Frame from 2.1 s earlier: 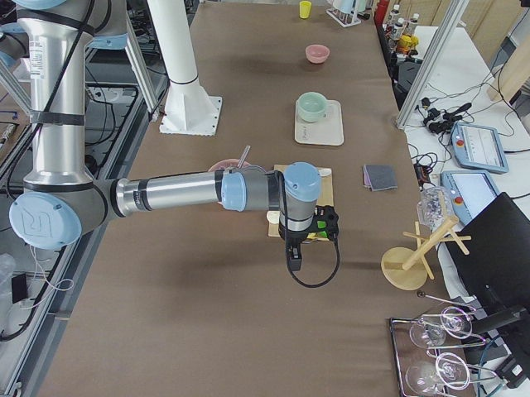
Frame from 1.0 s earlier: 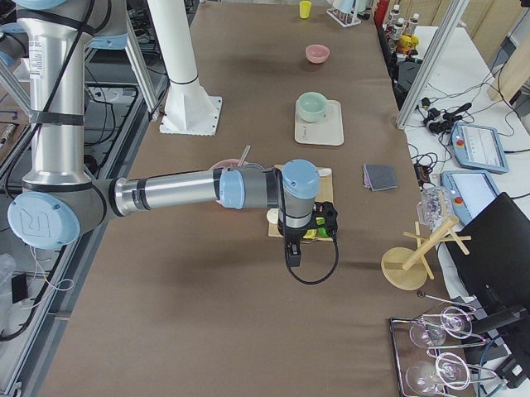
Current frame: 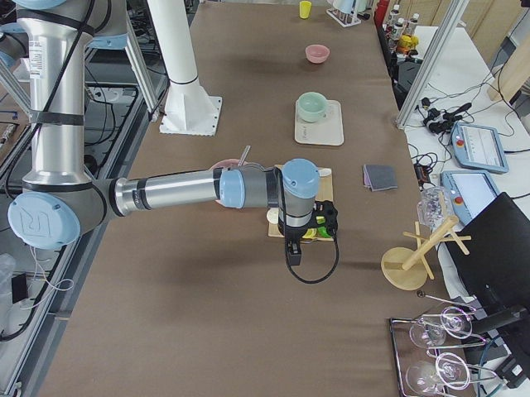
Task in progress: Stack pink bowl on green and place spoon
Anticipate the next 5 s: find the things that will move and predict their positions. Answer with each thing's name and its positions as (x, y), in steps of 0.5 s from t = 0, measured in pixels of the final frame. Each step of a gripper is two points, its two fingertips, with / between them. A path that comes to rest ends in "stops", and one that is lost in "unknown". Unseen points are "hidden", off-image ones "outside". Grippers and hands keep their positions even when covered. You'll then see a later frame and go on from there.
small pink bowl: (317, 54) (317, 54) (317, 54) (317, 54) (317, 54) (317, 54) (316, 54) (315, 54) (314, 54) (316, 51) (322, 42)
robot's left gripper: outside/(297, 0) outside/(298, 0) outside outside outside outside/(310, 2) (316, 22)/(316, 27) (314, 42)/(314, 48) (312, 49)/(312, 52) (310, 50)/(310, 50) (317, 39)/(317, 39)
robot's right gripper: (288, 234)/(292, 262) (289, 233)/(292, 261) (289, 232)/(293, 260) (290, 232)/(294, 260) (290, 232)/(294, 260) (290, 232)/(293, 260) (290, 232)/(294, 260) (290, 233)/(293, 260) (290, 233)/(293, 261) (293, 230)/(297, 257) (306, 191)/(310, 217)

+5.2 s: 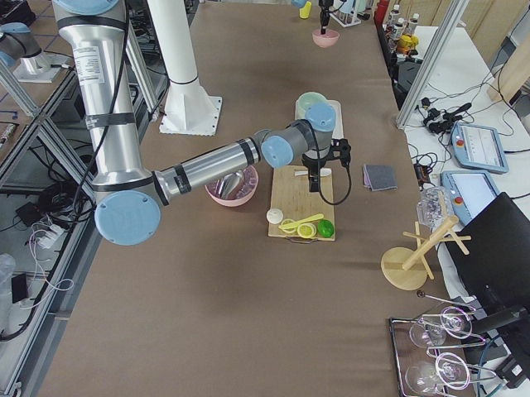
small pink bowl: (325, 38) (328, 37) (329, 45) (328, 58) (328, 64) (327, 66) (326, 68) (325, 69) (323, 73) (322, 76) (318, 81)
white spoon: (316, 172) (316, 172) (316, 172) (316, 172) (316, 172) (316, 172) (316, 172) (316, 173) (326, 170) (337, 166) (342, 169)
robot's left gripper: (319, 36)/(319, 36) (321, 35)/(321, 36) (325, 37)/(325, 37) (321, 53)/(322, 53) (320, 62)/(320, 62) (320, 63)/(320, 63) (318, 65)/(319, 65) (317, 66)/(318, 66) (317, 66)/(318, 67) (317, 69)/(317, 70) (312, 79)/(312, 79)
robot's right gripper: (310, 172)/(312, 195) (308, 155)/(310, 173) (307, 163)/(308, 180) (303, 165)/(305, 182) (304, 167)/(306, 181) (307, 168)/(309, 180) (307, 170)/(309, 181) (309, 173)/(310, 179) (316, 169)/(316, 172) (328, 164)/(328, 167) (336, 171)/(336, 174)

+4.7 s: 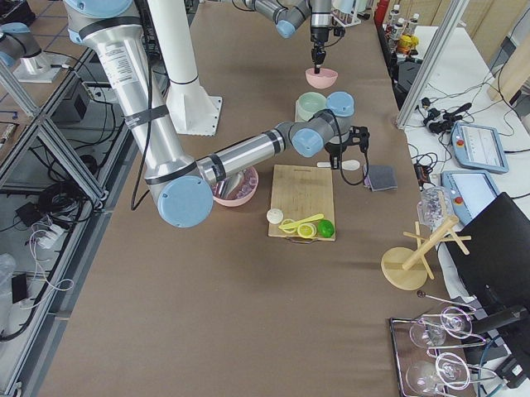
small pink bowl: (321, 78) (317, 82) (312, 87) (314, 91) (315, 94) (314, 96) (313, 99) stops
white spoon: (341, 165) (342, 172) (344, 179) (343, 179) (343, 179) (343, 178) (343, 178) (345, 164) (341, 130) (324, 96) (318, 99)
robot's left gripper: (315, 74)/(315, 74) (310, 81)/(311, 81) (308, 84)/(308, 84) (310, 88)/(310, 88) (311, 91)/(311, 91) (310, 92)/(310, 92) (309, 93)/(309, 93) (311, 91)/(312, 94) (324, 73)/(327, 76) (329, 58)/(331, 60) (328, 57)/(331, 60)
robot's right gripper: (332, 165)/(333, 168) (337, 175)/(337, 179) (336, 179)/(336, 183) (335, 179)/(335, 183) (335, 180)/(335, 183) (335, 180)/(335, 184) (335, 179)/(336, 183) (337, 173)/(338, 177) (334, 125)/(335, 128) (310, 91)/(310, 95) (302, 93)/(302, 96)

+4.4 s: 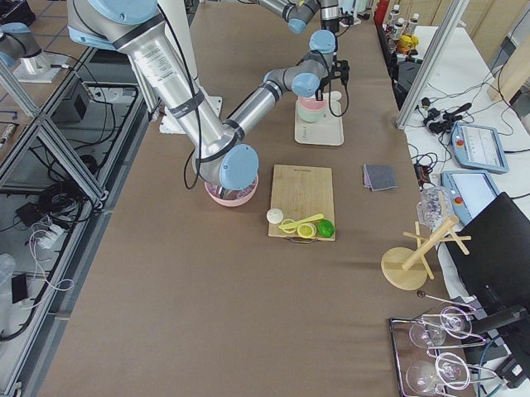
white spoon: (325, 96) (319, 98) (313, 101) (307, 103) stops
robot's left gripper: (329, 59)/(332, 61) (328, 57)/(331, 60) (328, 58)/(331, 60) (328, 57)/(331, 60) (330, 56)/(332, 58) (334, 46)/(337, 48) (336, 32)/(340, 33) outside/(335, 3) outside outside outside
robot's right gripper: (314, 94)/(314, 97) (302, 92)/(302, 95) (303, 94)/(303, 97) (306, 91)/(306, 103) (322, 98)/(323, 115) (344, 128)/(348, 148) (348, 167)/(354, 190) (339, 208)/(346, 231) (323, 236)/(330, 260) (307, 253)/(311, 279) (307, 251)/(310, 277)

